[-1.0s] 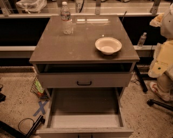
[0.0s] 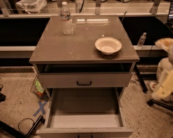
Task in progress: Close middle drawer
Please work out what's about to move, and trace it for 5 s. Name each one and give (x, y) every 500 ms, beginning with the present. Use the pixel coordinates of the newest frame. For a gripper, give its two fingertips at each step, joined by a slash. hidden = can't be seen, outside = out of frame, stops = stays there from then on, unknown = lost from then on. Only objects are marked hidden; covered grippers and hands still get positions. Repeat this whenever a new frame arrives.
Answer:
robot gripper with yellow fingers: (156, 43)/(154, 97) (162, 69)/(153, 116) (159, 73)/(152, 118) (154, 83)/(149, 122) (147, 113)/(143, 132) (141, 130)/(140, 136) outside outside outside (117, 137)/(117, 137) (111, 133)/(111, 134)

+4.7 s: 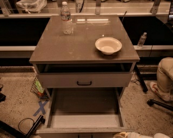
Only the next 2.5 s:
grey drawer with black handle: (85, 114) (85, 110) (85, 106) (85, 100) (85, 94) (85, 94)
robot gripper with yellow fingers: (113, 137)/(114, 137) (110, 131)/(110, 133) (106, 123)/(106, 125) (103, 116)/(103, 118) (101, 108)/(101, 110) (101, 107)/(101, 109)

